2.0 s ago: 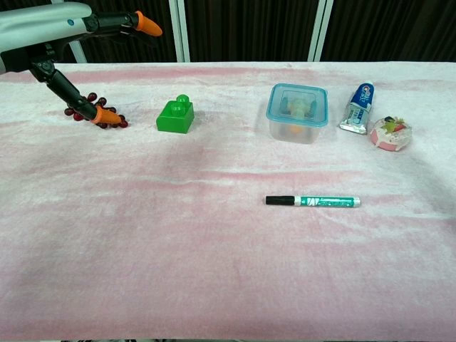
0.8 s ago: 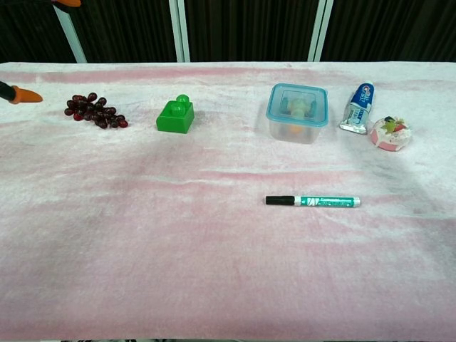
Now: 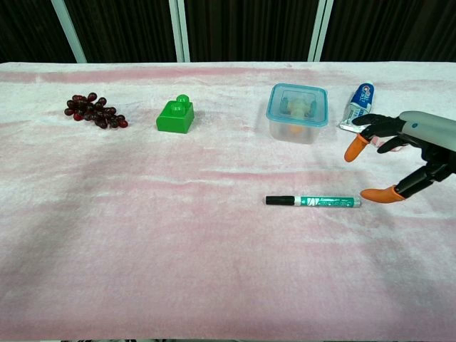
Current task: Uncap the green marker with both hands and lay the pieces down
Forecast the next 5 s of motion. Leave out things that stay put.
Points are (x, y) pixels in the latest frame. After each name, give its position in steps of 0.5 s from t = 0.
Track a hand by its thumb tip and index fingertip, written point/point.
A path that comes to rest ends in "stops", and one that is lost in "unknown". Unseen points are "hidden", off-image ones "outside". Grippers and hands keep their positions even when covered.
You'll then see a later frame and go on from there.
green marker body: (323, 202) (323, 202) (323, 202) (323, 202) (323, 202) (323, 202) (321, 200) (319, 164) (298, 114) (262, 105) (250, 112)
black marker cap: (280, 200) (280, 200) (280, 200) (280, 200) (280, 200) (280, 200) (278, 197) (273, 157) (246, 107) (208, 99) (198, 109)
left robot hand: outside (0, 103)/(1, 13) outside outside outside outside outside (31, 150)/(75, 73) (96, 147)/(135, 76) (160, 131)/(191, 71) (183, 121)/(207, 77)
right robot hand: (362, 193)/(347, 160) (329, 202)/(321, 177) (326, 202)/(324, 185) (329, 204)/(327, 190) (331, 207)/(331, 194) (331, 208)/(331, 197) (328, 207)/(329, 195) (329, 172)/(329, 160) (311, 122)/(310, 110) (276, 112)/(276, 100) (263, 119)/(263, 107)

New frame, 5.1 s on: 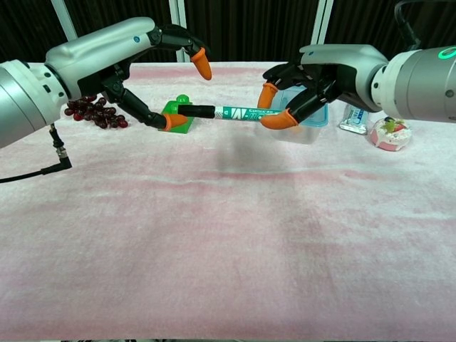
green marker body: (249, 114) (251, 114) (250, 116) (248, 116) (252, 115) (267, 117) (280, 140) (284, 155) (287, 153) (284, 193) (284, 193)
black marker cap: (197, 111) (198, 111) (198, 114) (195, 113) (192, 112) (163, 104) (123, 125) (113, 155) (122, 178) stops
left robot hand: (186, 119)/(209, 78) (188, 117)/(203, 94) (187, 121)/(201, 102) (188, 119)/(198, 106) (185, 116)/(194, 105) (155, 108)/(165, 98) (116, 129)/(125, 119) (103, 156)/(116, 127) (105, 174)/(128, 112) (93, 148)/(115, 79) (44, 133)/(71, 53)
right robot hand: (261, 120)/(262, 109) (264, 120)/(264, 109) (263, 121)/(264, 110) (261, 122)/(262, 111) (267, 121)/(267, 110) (285, 122)/(285, 111) (296, 146)/(297, 135) (298, 161)/(300, 150) (300, 160)/(301, 149) (295, 175)/(294, 126) (369, 106)/(370, 43)

